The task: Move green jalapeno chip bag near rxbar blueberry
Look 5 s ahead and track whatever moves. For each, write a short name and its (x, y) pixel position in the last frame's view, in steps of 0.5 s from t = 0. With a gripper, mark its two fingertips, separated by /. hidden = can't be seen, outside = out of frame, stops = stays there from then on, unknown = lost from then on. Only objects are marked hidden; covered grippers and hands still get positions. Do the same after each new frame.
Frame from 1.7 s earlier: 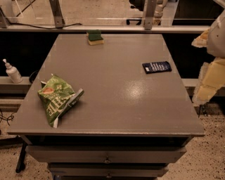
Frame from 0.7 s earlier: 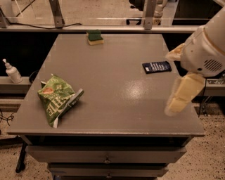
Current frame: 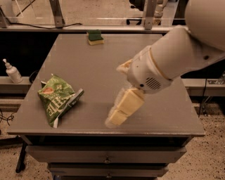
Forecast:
green jalapeno chip bag: (58, 99) (58, 99) (58, 99) (58, 99) (58, 99) (57, 100) (55, 102) (57, 102) (78, 95) (95, 91) (104, 87)
robot gripper with yellow fingers: (109, 125)/(117, 69) (105, 125)/(115, 70) (101, 125)/(113, 70) (72, 124)/(91, 73) (49, 123)/(73, 75) (39, 119)/(61, 79) (43, 111)/(57, 86) (50, 103)/(57, 90) (75, 95)/(79, 86) (94, 90)/(98, 84) (104, 88)/(107, 81)

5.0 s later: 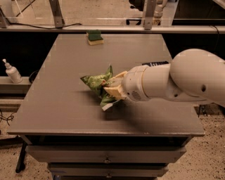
green jalapeno chip bag: (104, 87) (131, 75) (151, 72) (167, 74) (175, 78) (175, 79) (173, 84) (170, 91) (169, 93) stops
robot gripper with yellow fingers: (104, 88)/(107, 81) (131, 75)/(134, 69) (151, 73)/(155, 66) (169, 75)/(172, 68) (176, 79)/(179, 73) (176, 80)/(178, 74) (172, 89)/(179, 70) (167, 100)/(179, 63) (164, 99)/(176, 57) (163, 94)/(177, 49) (172, 90)/(194, 42)

